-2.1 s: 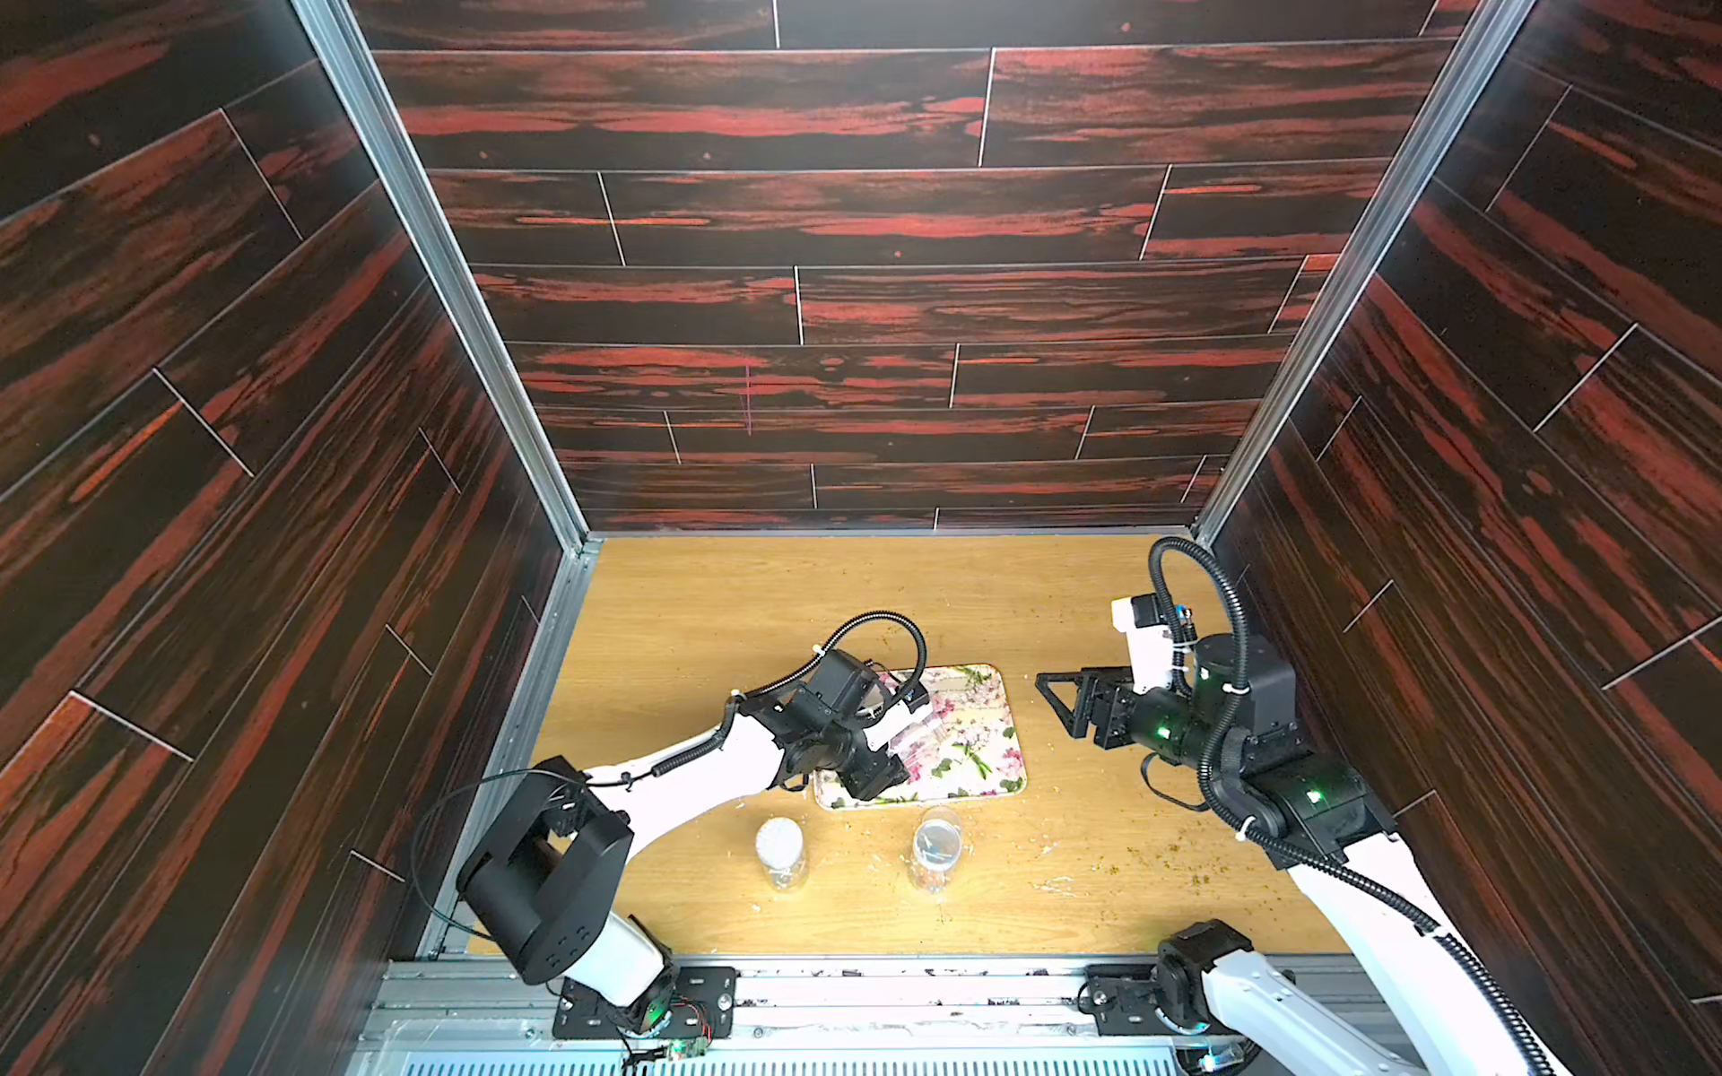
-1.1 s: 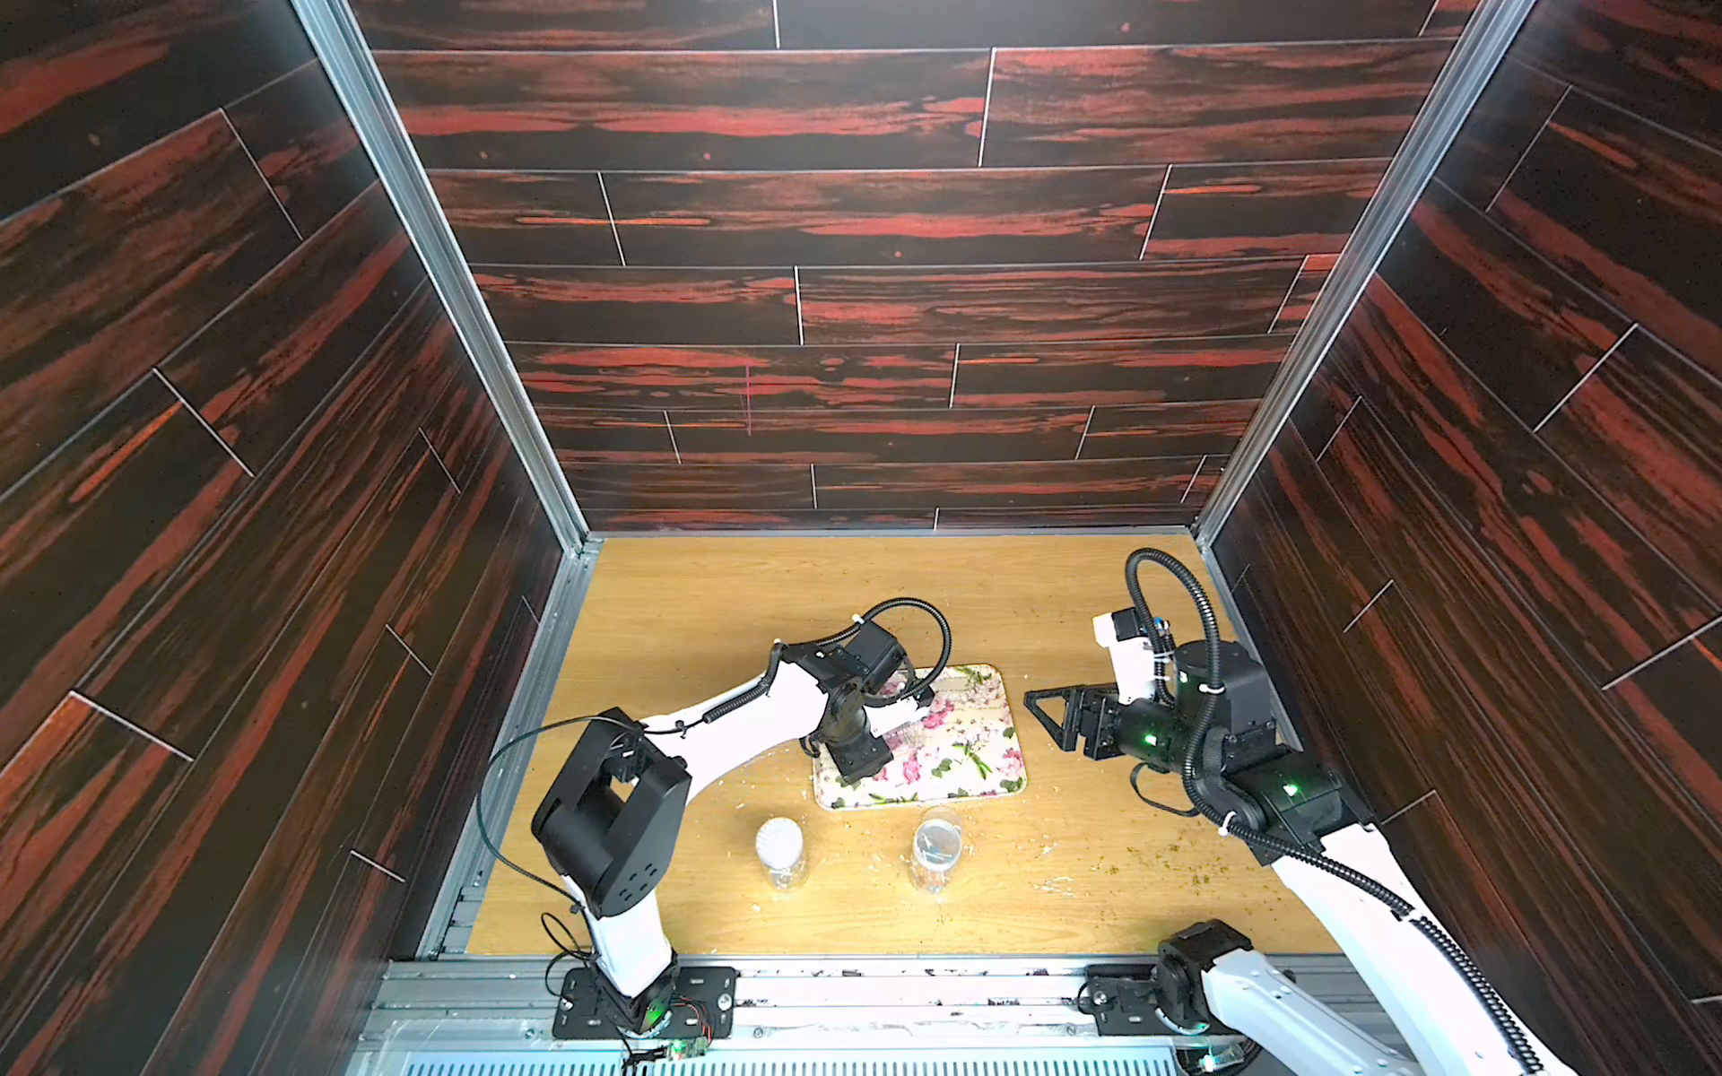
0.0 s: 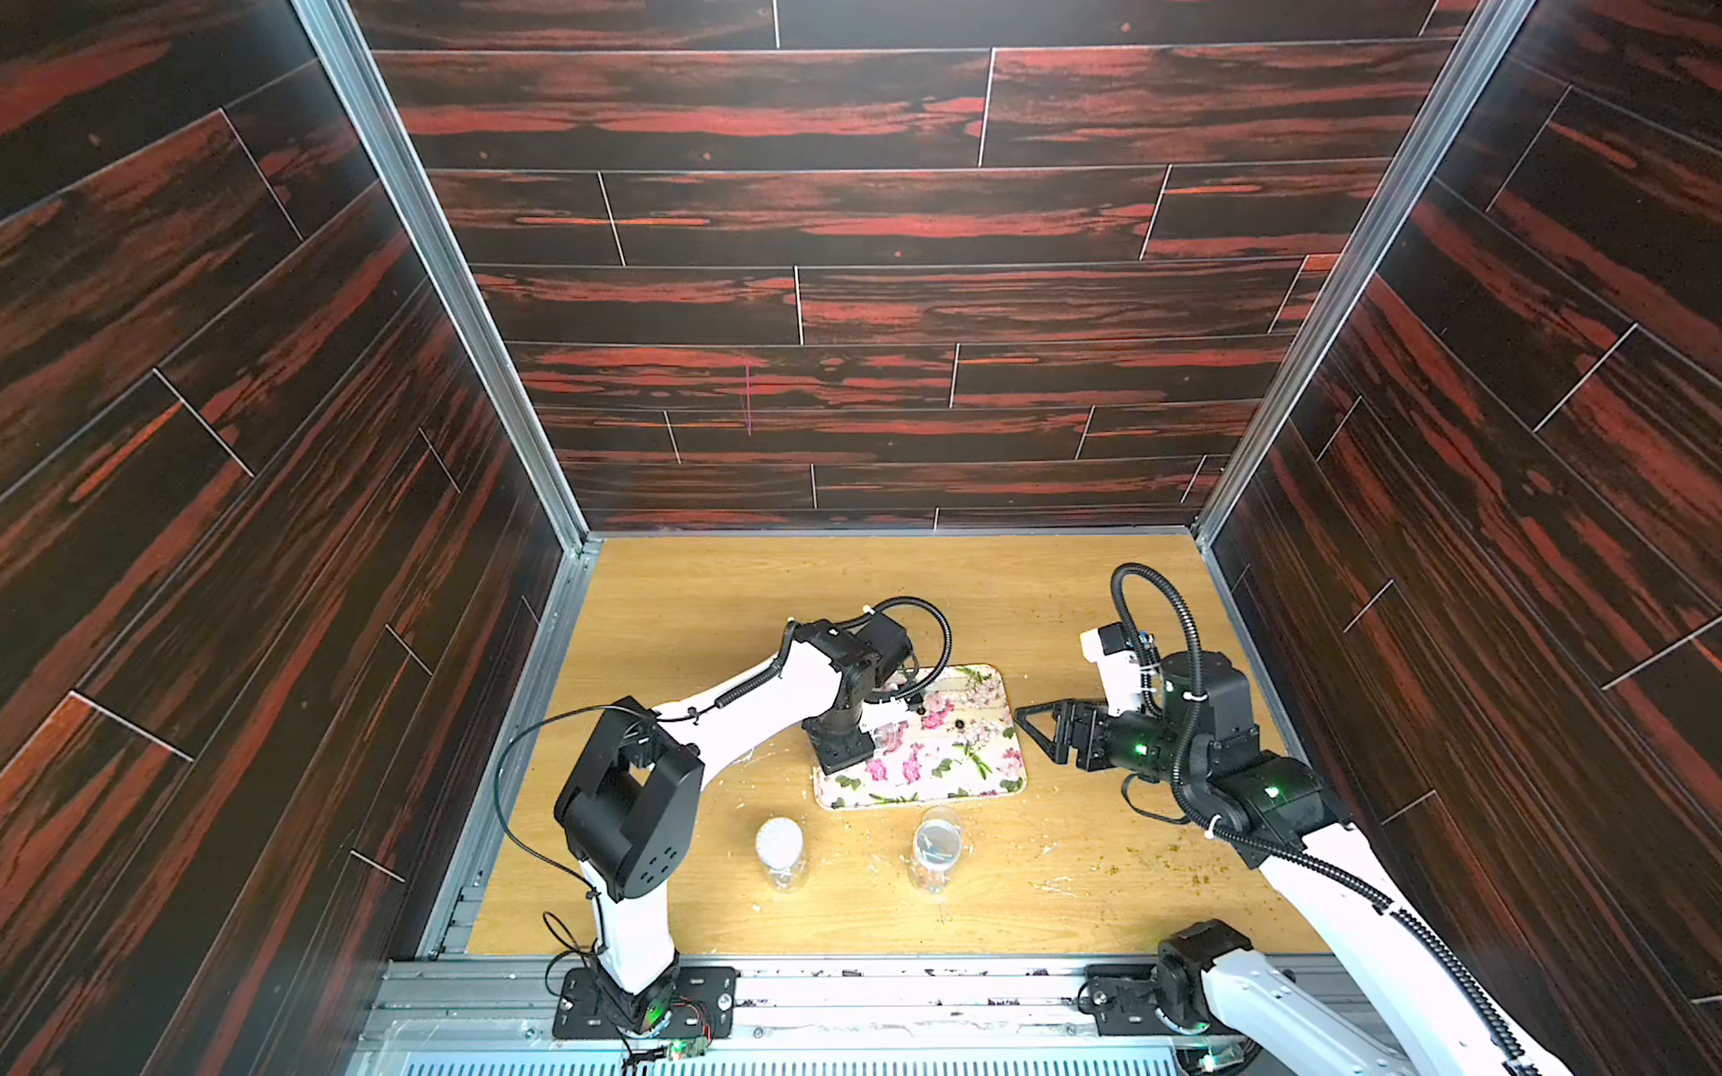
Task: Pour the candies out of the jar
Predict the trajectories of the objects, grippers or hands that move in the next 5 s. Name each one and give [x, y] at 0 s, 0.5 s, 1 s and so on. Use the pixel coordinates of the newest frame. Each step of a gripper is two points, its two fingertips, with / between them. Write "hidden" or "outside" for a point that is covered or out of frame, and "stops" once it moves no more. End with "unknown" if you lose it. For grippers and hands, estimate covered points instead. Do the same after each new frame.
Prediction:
small clear candy jar: [883, 724] [881, 724] [880, 721] [880, 718] [883, 726] [883, 726] [889, 724] [897, 714] [916, 693] [936, 664] [952, 678]
robot's left gripper: [825, 732]/[840, 768] [822, 731]/[836, 768] [815, 732]/[828, 769] [817, 713]/[828, 751] [809, 715]/[816, 754] [808, 718]/[815, 757] [817, 720]/[826, 758] [833, 709]/[847, 746] [865, 675]/[889, 711] [901, 671]/[925, 710] [929, 685]/[949, 727]
robot's right gripper: [1016, 714]/[1052, 712] [1017, 721]/[1053, 718] [1020, 726]/[1056, 722] [1019, 726]/[1056, 723] [1020, 729]/[1056, 725] [1019, 729]/[1056, 726] [1015, 724]/[1051, 723] [1007, 722]/[1038, 720] [1002, 703]/[1017, 691] [1002, 659]/[1007, 644] [987, 675]/[989, 663]

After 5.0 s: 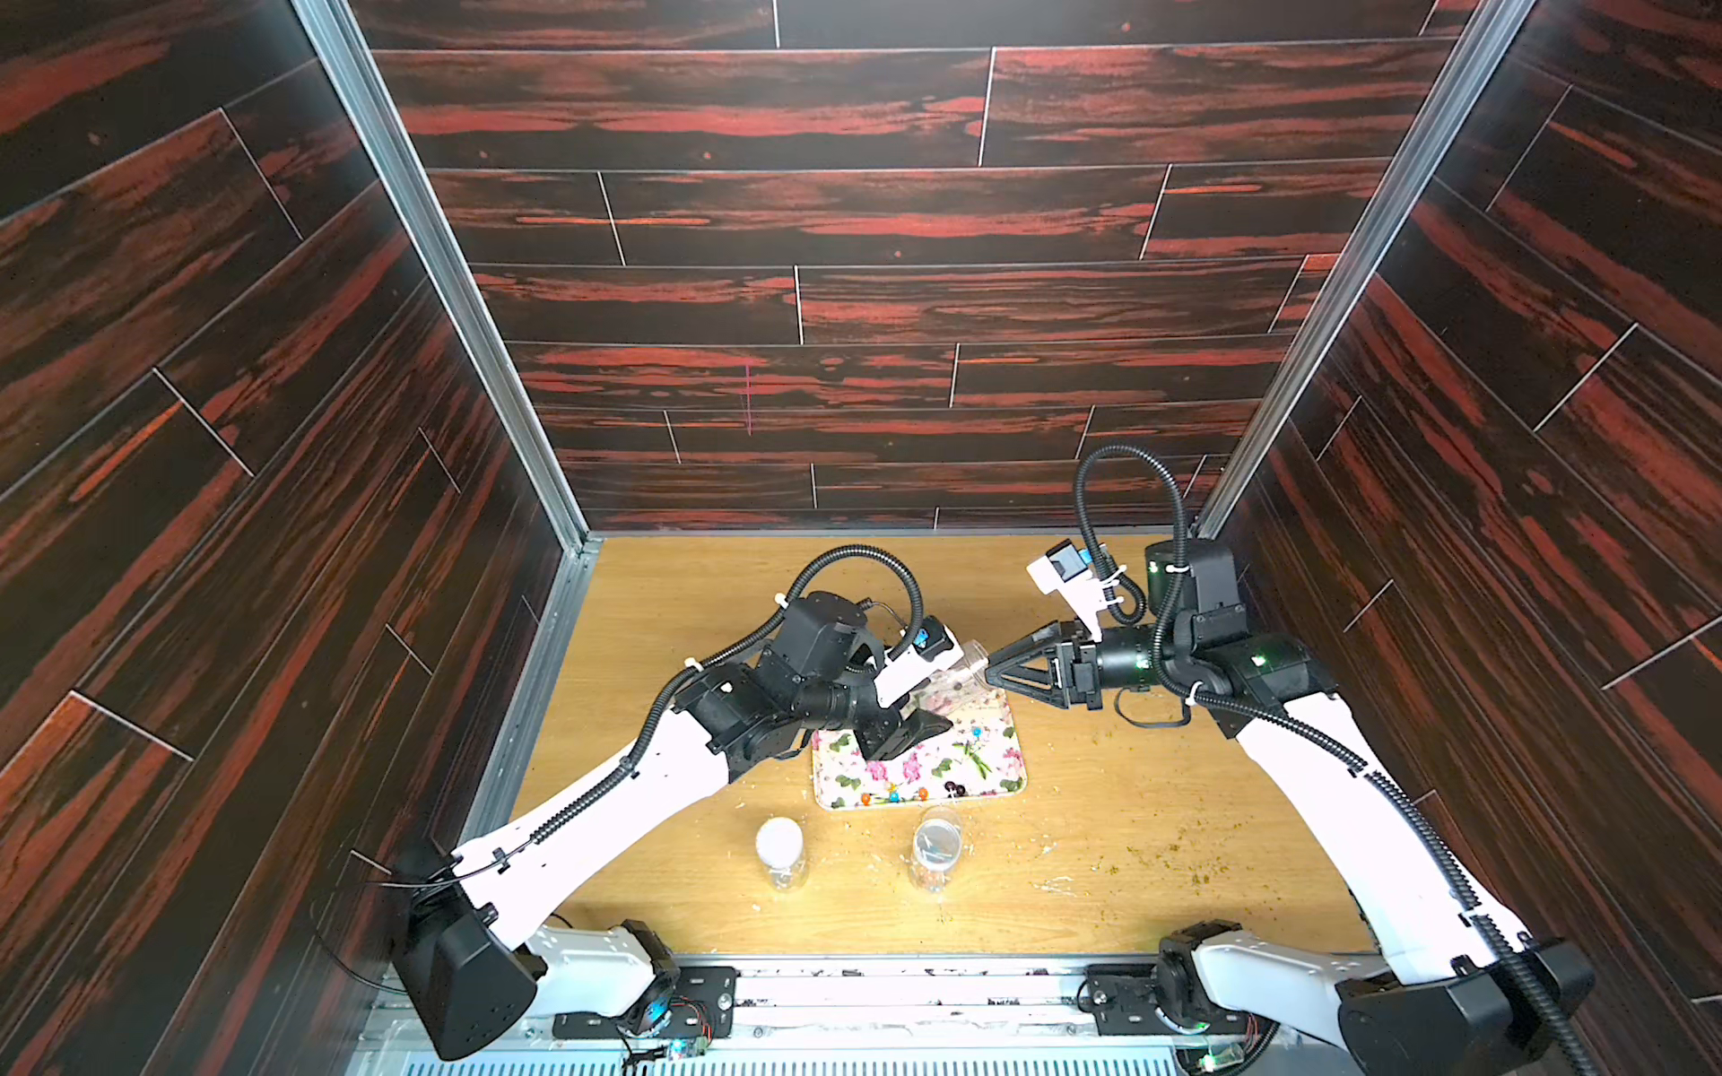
small clear candy jar: [952, 678] [952, 686] [966, 667] [979, 648] [1047, 643] stops
robot's left gripper: [929, 685]/[949, 727] [935, 696]/[951, 738] [906, 673]/[943, 744] [794, 672]/[858, 727] [785, 684]/[851, 731] [785, 698]/[851, 743] [801, 699]/[865, 741] [790, 688]/[857, 730] [742, 635]/[820, 660] [765, 667]/[835, 690] [798, 687]/[851, 719]
robot's right gripper: [987, 675]/[989, 663] [970, 687]/[971, 682] [969, 690]/[970, 688] [991, 644]/[994, 643] [1048, 624]/[1052, 624] [1054, 609]/[1057, 610] [1047, 613]/[1055, 613] [1046, 589]/[1065, 591] [1051, 624]/[1109, 619] [978, 782]/[1027, 750] [938, 835]/[983, 797]

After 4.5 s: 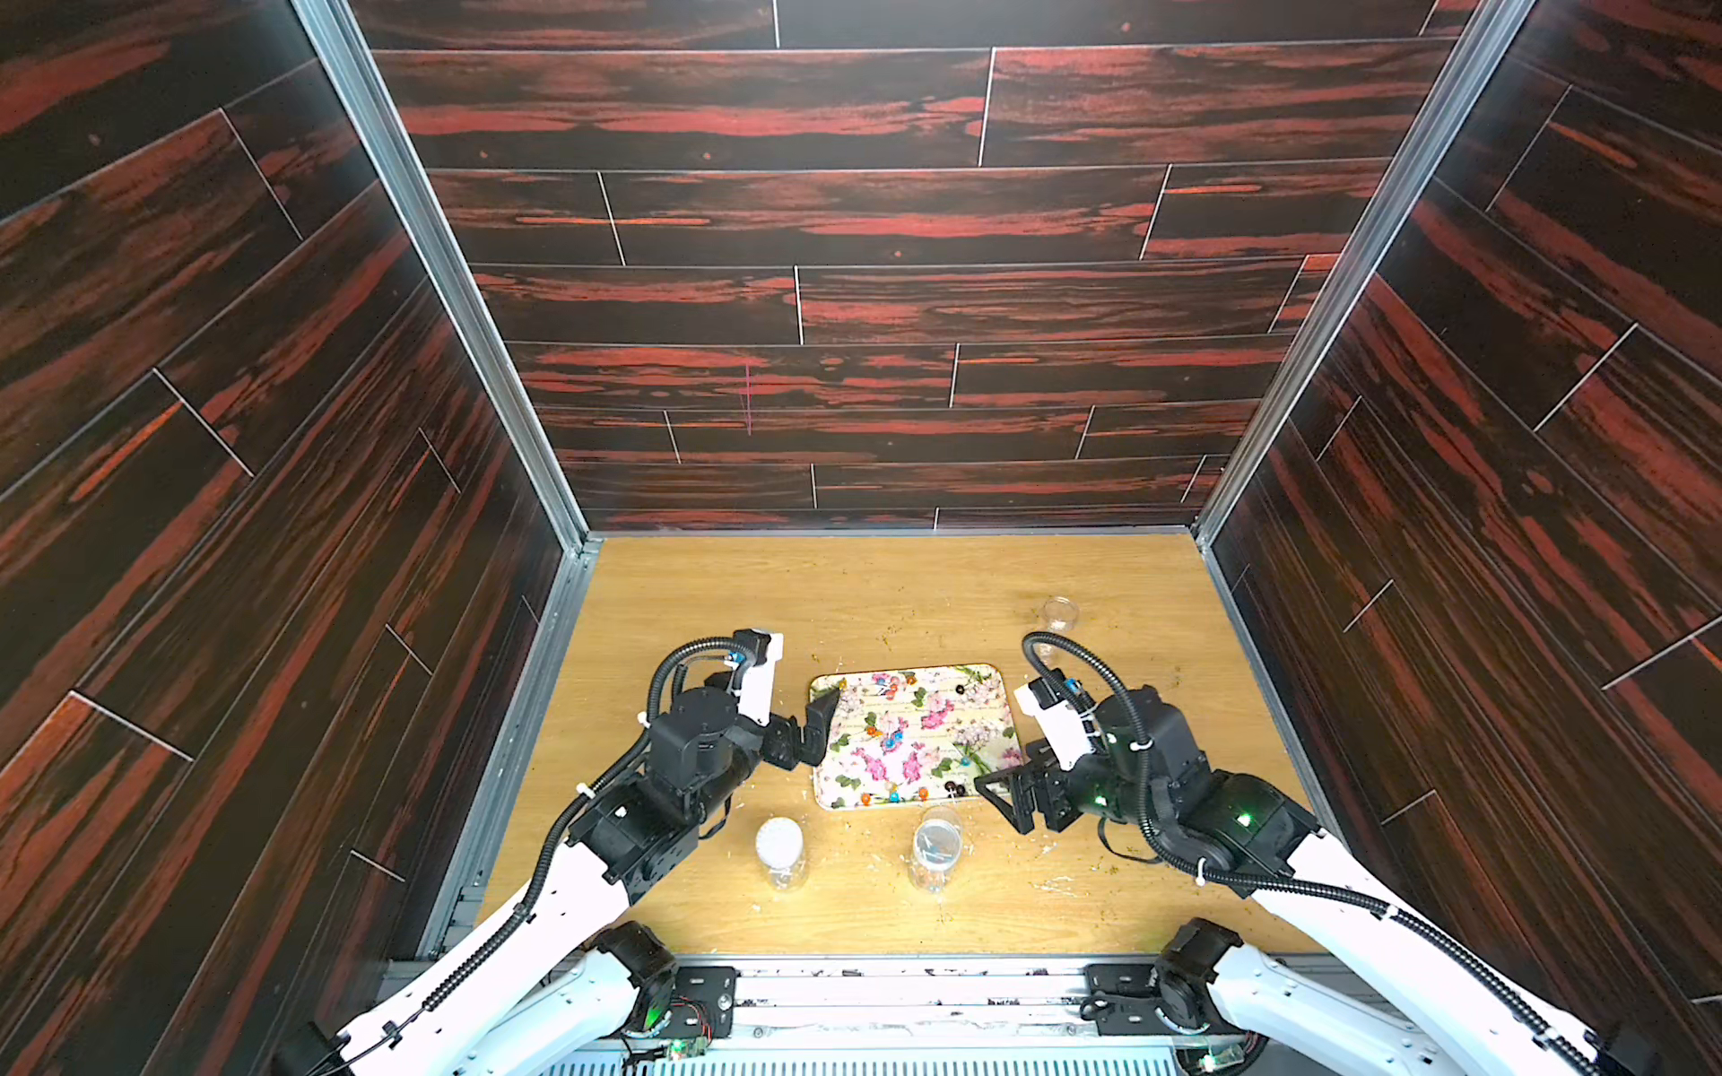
clear lidded lollipop jar: [934, 855] [934, 855] [933, 853] [932, 843] [936, 737] [942, 711] [942, 697] [942, 688] [942, 674] [942, 661] [931, 641]
robot's left gripper: [769, 672]/[838, 695] [799, 687]/[852, 719] [806, 697]/[855, 725] [811, 699]/[858, 728] [865, 703]/[898, 735] [925, 701]/[940, 745] [938, 721]/[942, 759] [948, 730]/[948, 762] [949, 715]/[957, 746] [933, 677]/[953, 711] [917, 643]/[947, 680]
robot's right gripper: [976, 784]/[1025, 752] [936, 838]/[981, 800] [918, 862]/[956, 826] [921, 851]/[951, 825] [930, 750]/[959, 727] [955, 716]/[971, 693] [952, 711]/[958, 688] [954, 709]/[960, 688] [953, 698]/[975, 671] [973, 613]/[1012, 612] [955, 597]/[995, 601]

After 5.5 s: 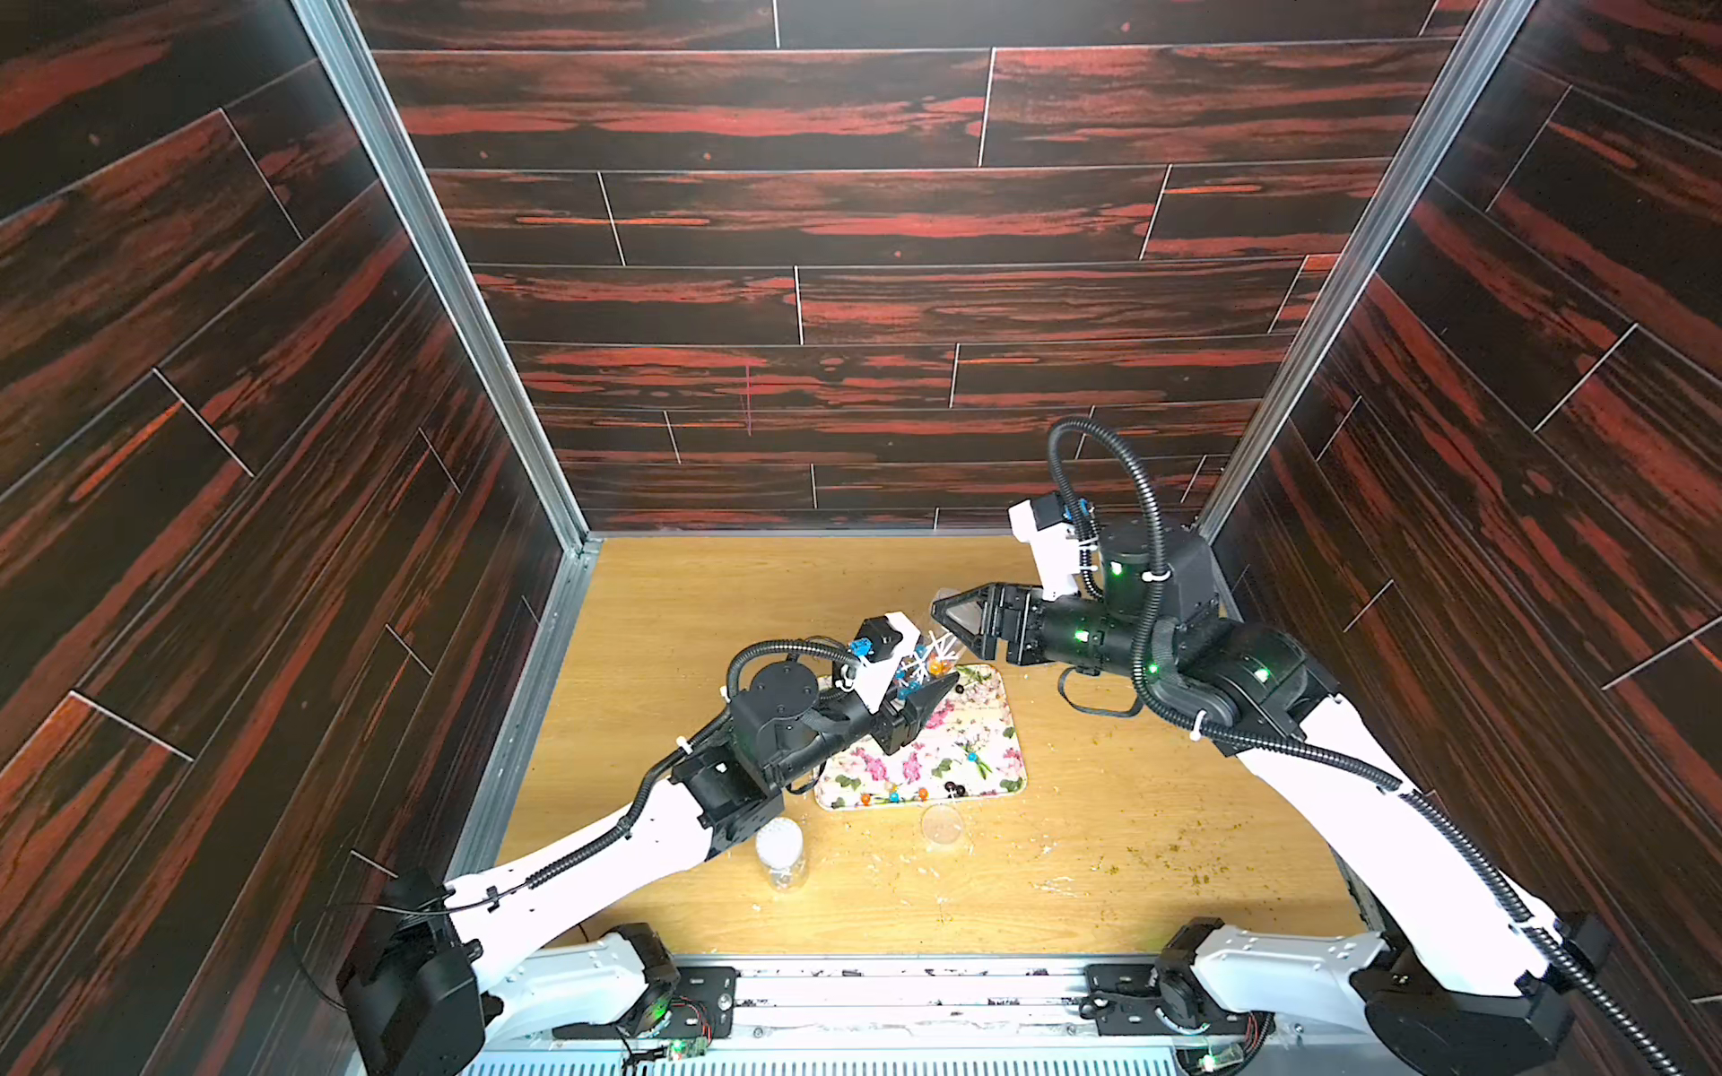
clear lidded lollipop jar: [936, 646] [936, 643] [934, 661] [938, 672] [944, 681] stops
robot's left gripper: [923, 640]/[956, 676] [926, 643]/[958, 679] [935, 664]/[962, 705] [951, 688]/[968, 733] [955, 699]/[972, 744] stops
robot's right gripper: [934, 609]/[976, 609] [934, 619]/[965, 614] [940, 645]/[964, 626] [951, 677]/[962, 642] [948, 673]/[969, 624] [940, 651]/[974, 621] [939, 653]/[971, 631] [936, 660]/[968, 639] [935, 663]/[959, 639] [951, 684]/[960, 642] [961, 696]/[961, 641]

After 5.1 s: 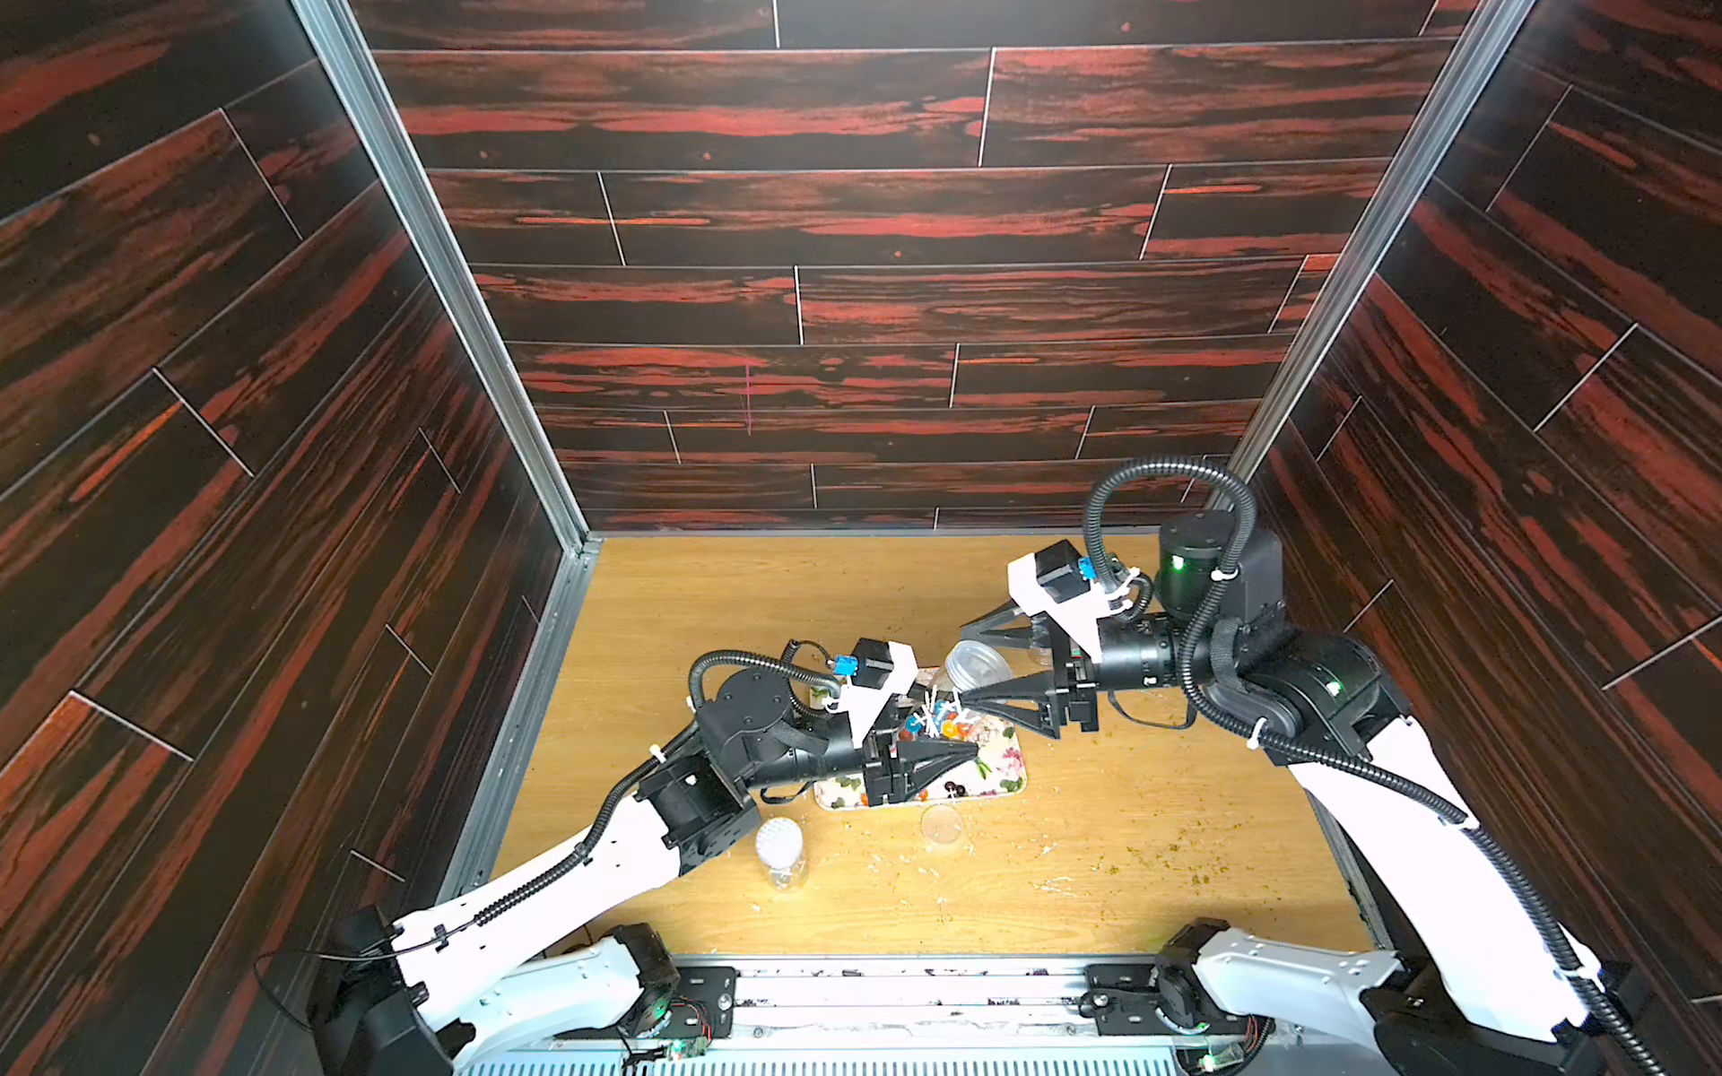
robot's right gripper: [961, 698]/[961, 636] [960, 690]/[974, 610] [979, 618]/[1020, 598] [957, 628]/[1006, 615] [945, 636]/[990, 626] [947, 643]/[978, 635] [941, 657]/[966, 633] [952, 688]/[960, 642] [957, 704]/[961, 638] [964, 706]/[973, 616] [979, 631]/[1018, 599]

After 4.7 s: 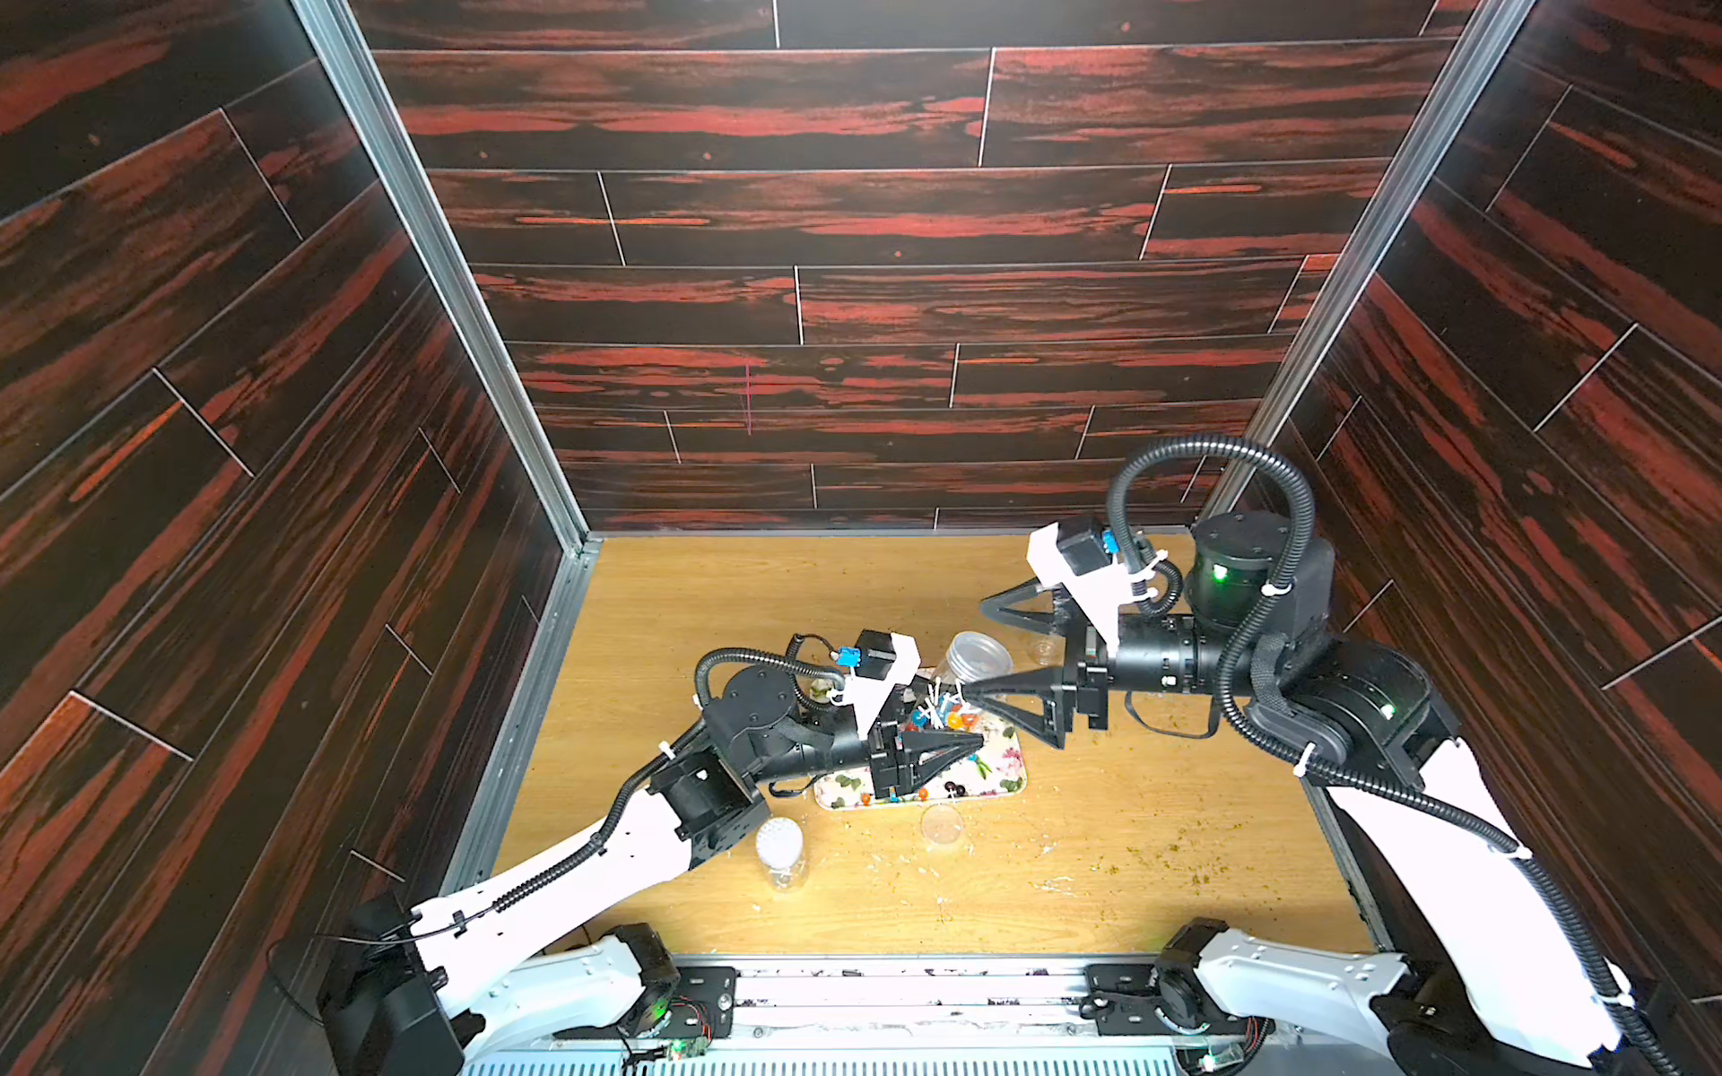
robot's right gripper: [964, 688]/[982, 610] [973, 632]/[1017, 612] [946, 643]/[991, 633] [937, 655]/[981, 644] [939, 657]/[971, 645] [945, 671]/[965, 639] [963, 692]/[967, 646] [964, 699]/[970, 631] [975, 669]/[1003, 594] [1000, 610]/[1050, 592] [958, 625]/[1014, 614]

